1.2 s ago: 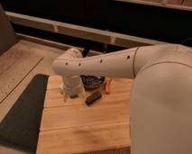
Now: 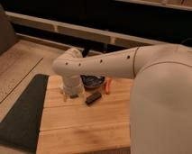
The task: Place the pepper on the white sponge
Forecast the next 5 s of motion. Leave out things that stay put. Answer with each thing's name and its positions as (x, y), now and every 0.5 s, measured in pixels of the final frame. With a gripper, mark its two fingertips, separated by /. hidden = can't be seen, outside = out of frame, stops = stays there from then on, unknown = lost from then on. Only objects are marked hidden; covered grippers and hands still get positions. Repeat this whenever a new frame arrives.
robot's right gripper: (67, 102)/(86, 100) (67, 102)/(86, 100) (67, 102)/(86, 99) (80, 83)/(98, 83) (83, 82)/(101, 82) (109, 79)/(126, 81) (112, 77)/(128, 80) (111, 79)/(126, 82) (107, 81)/(122, 83) (106, 83)/(120, 84) (103, 86)/(117, 87)

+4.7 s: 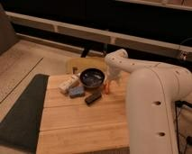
red pepper: (108, 86) (108, 86) (108, 86) (108, 86) (108, 86) (109, 86) (104, 82) (91, 79) (79, 83) (75, 87) (76, 89)
robot's right gripper: (104, 85)/(119, 85) (104, 86)/(118, 87) (103, 87)/(117, 87) (99, 89)/(113, 89) (103, 91)/(112, 91) (107, 90)/(108, 90) (104, 87)/(105, 87) (92, 80)/(93, 80) (76, 89)/(77, 88) (72, 93)/(76, 91) (70, 98)/(83, 91)

